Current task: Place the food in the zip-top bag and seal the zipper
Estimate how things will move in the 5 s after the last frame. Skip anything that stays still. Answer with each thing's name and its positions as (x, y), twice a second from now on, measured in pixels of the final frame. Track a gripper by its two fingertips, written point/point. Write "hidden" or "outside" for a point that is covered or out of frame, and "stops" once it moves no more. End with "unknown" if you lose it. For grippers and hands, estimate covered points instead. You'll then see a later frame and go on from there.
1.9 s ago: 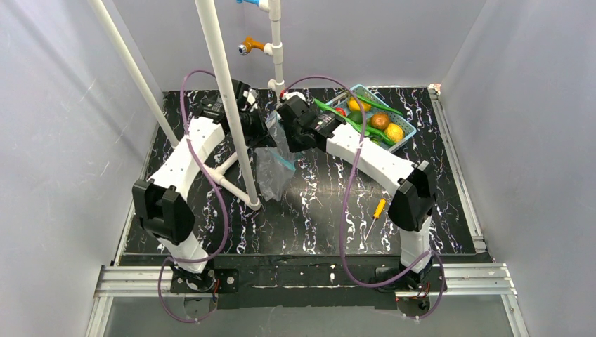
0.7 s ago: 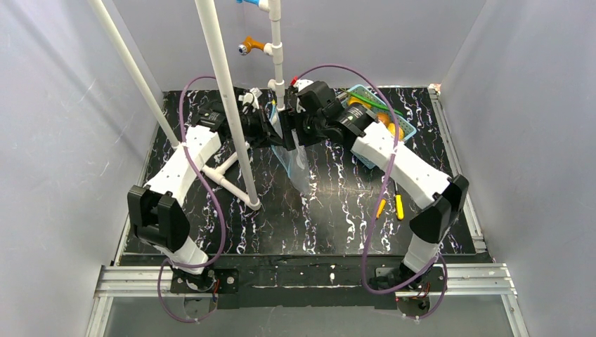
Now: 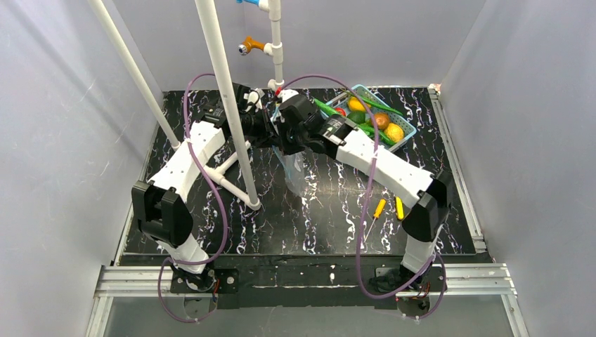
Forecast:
clear zip-top bag: (291, 157) (274, 162) (278, 168) (286, 167) (290, 164) (291, 164) (276, 161) (265, 159) (269, 160) stops
robot's left gripper: (283, 143)/(283, 143) (277, 139)/(277, 139) (281, 150)/(281, 150) (274, 148)/(274, 148) (272, 152)/(272, 152) (269, 154)/(269, 154) (263, 150)/(263, 150) (254, 145)/(254, 145) (272, 151)/(272, 151) (277, 151)/(277, 151) (278, 151)/(278, 151)
robot's right gripper: (280, 147)/(280, 147) (289, 159)/(291, 158) (280, 166)/(284, 165) (292, 162)/(293, 161) (275, 150)/(282, 149) (266, 153)/(279, 147) (268, 132)/(283, 124) (324, 123)/(345, 124) (373, 118)/(395, 126) (374, 110)/(397, 116) (369, 120)/(390, 123)

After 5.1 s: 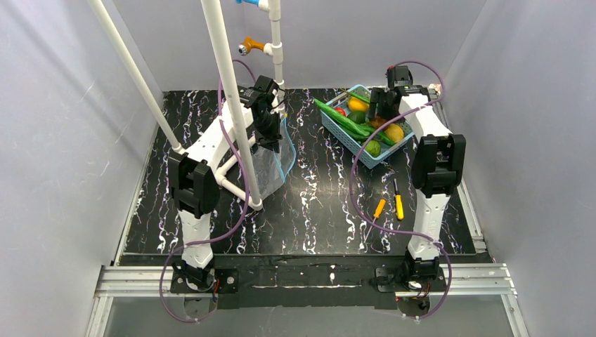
clear zip-top bag: (274, 161) (274, 162) (274, 163) (274, 165) (277, 167) (280, 168) (285, 166) (287, 165) (286, 162) (296, 146) (284, 151)
brown-orange potato: (379, 121) (346, 130) (313, 139) (293, 148) (297, 151) (302, 154) (301, 155) (302, 151) (295, 157) (302, 158) (279, 167)
robot's left gripper: (278, 151)/(278, 151) (278, 152)/(278, 152) (279, 154)/(279, 154) (277, 156)/(277, 156) (285, 156)/(285, 156) (289, 153)/(289, 153) (290, 153)/(290, 153) (291, 150)/(291, 150) (291, 148)/(291, 148) (266, 137)/(266, 137) (277, 145)/(277, 145)
robot's right gripper: (371, 118)/(391, 121) (369, 122)/(385, 123) (318, 125)/(331, 123) (289, 156)/(299, 154) (290, 155)/(304, 154) (287, 158)/(310, 153) (296, 147)/(316, 143) (312, 150)/(321, 150) (310, 151)/(310, 151) (318, 133)/(318, 133) (296, 142)/(306, 139)

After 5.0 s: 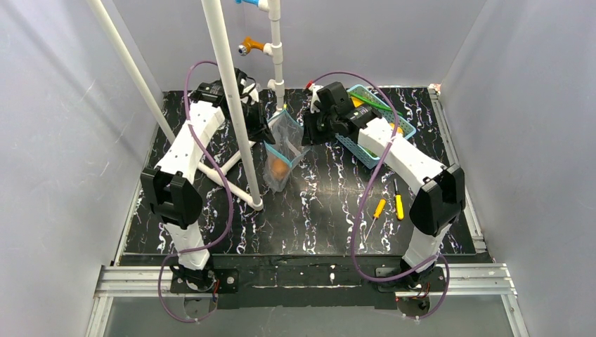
thin green chili pepper: (377, 104) hidden (377, 104) (377, 104) (377, 104) (376, 104) (375, 104) (372, 101) (371, 95) (350, 92) (328, 103)
robot's right gripper: (302, 143)/(306, 142) (302, 134)/(320, 130) (359, 119)/(378, 126) (368, 123)/(385, 129) (365, 124)/(381, 130) (369, 92)/(378, 111) (374, 95)/(377, 115) (377, 97)/(377, 102) (378, 90)/(379, 94) (346, 82)/(349, 83) (321, 103)/(325, 102)

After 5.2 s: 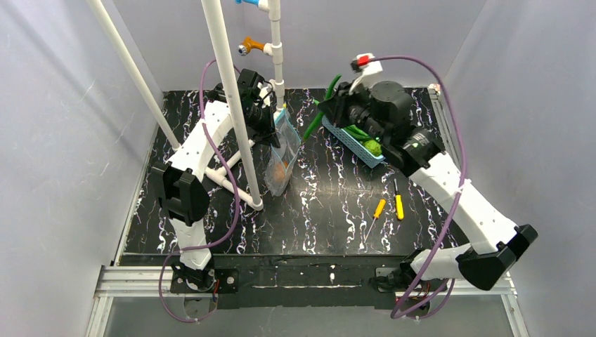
thin green chili pepper: (321, 109) (297, 138) (294, 147) (292, 155) (292, 155) (292, 155) (290, 155) (288, 157) (289, 156) (288, 150) (288, 165)
robot's left gripper: (279, 145)/(279, 145) (281, 144)/(281, 144) (283, 139)/(283, 139) (284, 142)/(284, 142) (285, 143)/(285, 143) (285, 143)/(285, 143) (285, 145)/(285, 145) (285, 145)/(285, 145) (285, 144)/(285, 144) (279, 133)/(279, 133) (279, 144)/(279, 144)
robot's right gripper: (320, 104)/(324, 103) (293, 129)/(297, 128) (281, 145)/(287, 144) (281, 143)/(294, 141) (286, 140)/(295, 138) (290, 133)/(291, 133) (286, 139)/(288, 139) (281, 123)/(295, 122) (301, 141)/(314, 139) (296, 137)/(296, 137) (287, 129)/(289, 129)

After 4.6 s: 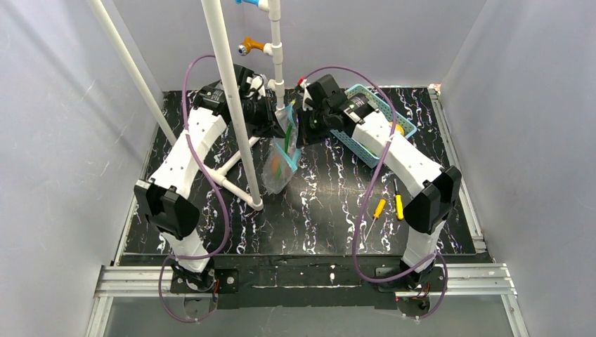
brown-orange potato: (277, 169) (285, 179) (284, 180) stops
thin green chili pepper: (285, 149) (288, 168) (284, 165) (280, 160) stops
robot's left gripper: (283, 134)/(283, 134) (277, 147)/(277, 147) stops
robot's right gripper: (297, 145)/(297, 145) (290, 134)/(291, 134) (290, 128)/(300, 128) (352, 108)/(371, 112) (363, 127)/(375, 132) (361, 126)/(368, 138) (364, 131)/(370, 141) (363, 130)/(368, 142) (361, 132)/(366, 143) (359, 133)/(366, 145) (366, 138)/(367, 142)

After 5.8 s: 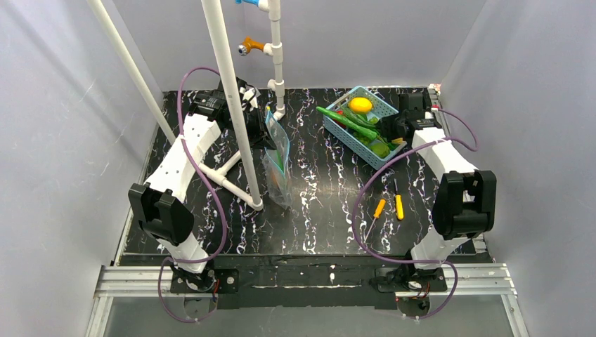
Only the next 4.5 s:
short green cucumber: (359, 120) (343, 116) (302, 119) (284, 126) hidden (287, 160) stops
robot's right gripper: (378, 126)/(379, 127) (355, 110)/(356, 110) (319, 95)/(320, 95) (287, 109)/(289, 108) (280, 135)/(296, 128) (328, 113)/(347, 112) (371, 111)/(391, 116) (384, 125)/(409, 124) (388, 131)/(412, 130) (387, 136)/(405, 135)

